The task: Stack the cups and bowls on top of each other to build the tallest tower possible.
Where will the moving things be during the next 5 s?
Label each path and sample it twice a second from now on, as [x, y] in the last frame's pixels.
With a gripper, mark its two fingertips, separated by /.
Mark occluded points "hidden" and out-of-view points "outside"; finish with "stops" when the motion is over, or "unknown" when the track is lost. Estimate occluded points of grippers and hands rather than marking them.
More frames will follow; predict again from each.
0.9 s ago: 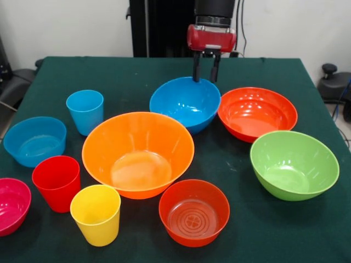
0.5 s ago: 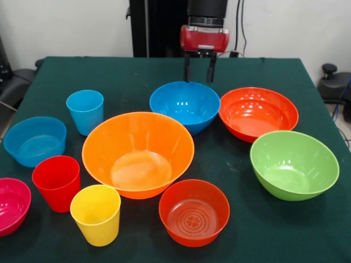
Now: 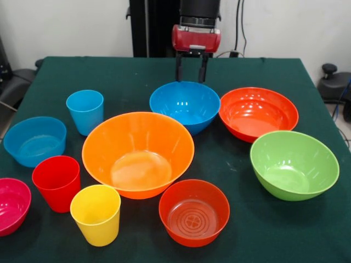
glossy blue bowl: [185, 107] [185, 107] [185, 107] [185, 107] [185, 107] [185, 106] [173, 103] [169, 102] [166, 88] [154, 60] [153, 41]
gripper: [202, 82]/[185, 82] [208, 82]/[191, 82] [213, 80]/[197, 81] [220, 86]/[205, 87] [219, 93]/[206, 95] [209, 96]/[197, 97] [197, 99]/[197, 99] [197, 99]/[197, 99] [200, 82]/[200, 82] [187, 56]/[187, 56] [193, 33]/[193, 33]

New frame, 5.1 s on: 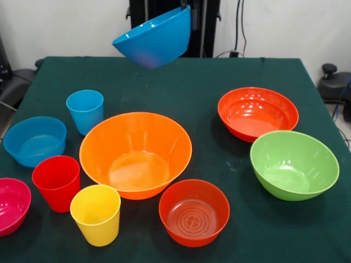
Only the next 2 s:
glossy blue bowl: [154, 38] [166, 36] [149, 32] [129, 28] [120, 26]
gripper: [193, 31]/[193, 31] [206, 27]/[206, 27] [197, 25]/[197, 25] [165, 21]/[165, 21] [161, 20]/[161, 20]

